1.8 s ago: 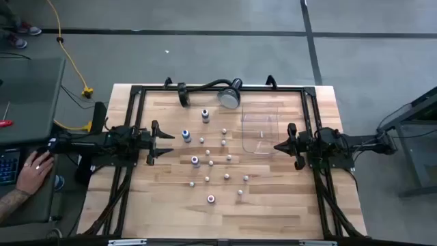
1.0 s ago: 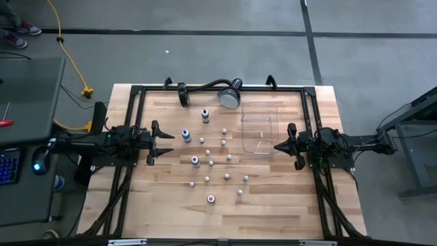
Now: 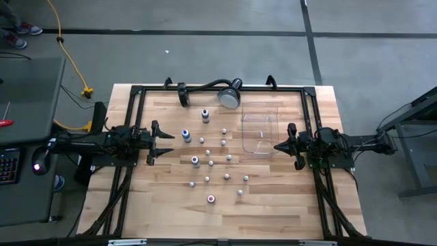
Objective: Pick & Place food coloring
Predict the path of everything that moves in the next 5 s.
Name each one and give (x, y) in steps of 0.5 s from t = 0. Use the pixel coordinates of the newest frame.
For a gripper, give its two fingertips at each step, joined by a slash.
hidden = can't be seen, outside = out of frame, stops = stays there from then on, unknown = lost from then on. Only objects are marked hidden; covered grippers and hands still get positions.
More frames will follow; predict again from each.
robot's right gripper: (273, 148)/(273, 148) (273, 148)/(273, 148) (273, 148)/(273, 148) (273, 146)/(273, 146) (275, 149)/(275, 149) (278, 145)/(278, 144) (278, 138)/(278, 137) (268, 132)/(268, 132) (251, 140)/(251, 139) (250, 141)/(250, 137) (256, 165)/(258, 162)

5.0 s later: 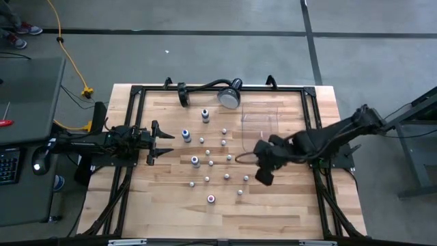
robot's right gripper: (256, 165)/(258, 162) (260, 202)/(261, 199) (242, 203)/(243, 200) (242, 192)/(242, 187) (243, 195)/(242, 184) (242, 197)/(239, 187) (241, 197)/(238, 188) (241, 194)/(239, 187) stops

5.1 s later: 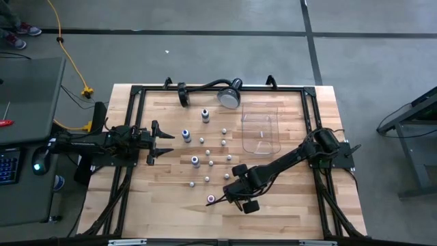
robot's right gripper: (241, 193)/(240, 191) (240, 193)/(240, 191) (246, 178)/(246, 176) (251, 153)/(252, 150) (253, 132)/(254, 131) (254, 123)/(255, 121) (250, 117)/(252, 116) stops

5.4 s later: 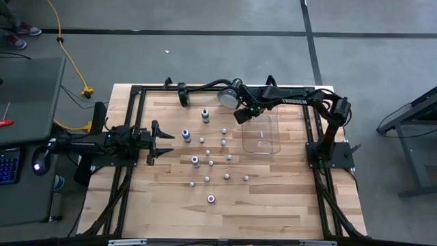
robot's right gripper: (247, 116)/(251, 114) (247, 114)/(253, 111) (250, 109)/(256, 106) (252, 122)/(257, 117) (258, 149)/(259, 141) (261, 170)/(260, 162) (252, 178)/(251, 170) (249, 181)/(247, 173) stops

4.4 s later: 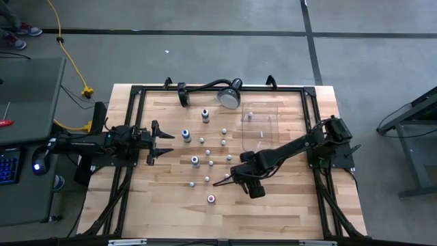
robot's right gripper: (248, 183)/(246, 175) (247, 182)/(246, 175) (246, 181)/(245, 175) (246, 180)/(246, 177) (246, 180)/(245, 178) (235, 177)/(235, 175) (236, 147)/(236, 145) (254, 124)/(255, 122) (262, 130)/(263, 129) (262, 122)/(264, 121) (259, 117)/(261, 116)

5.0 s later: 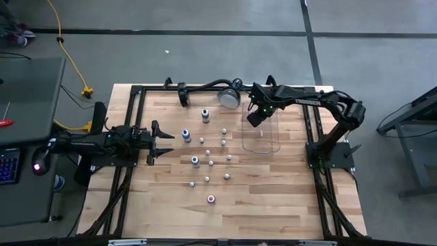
robot's right gripper: (259, 117)/(261, 116) (257, 115)/(259, 114) (256, 115)/(257, 114) (255, 115)/(258, 113) (256, 113)/(260, 109) (251, 116)/(256, 110) (242, 135)/(244, 126) (231, 168)/(229, 158) (227, 195)/(223, 186) (217, 200)/(212, 191) (215, 202)/(210, 194)

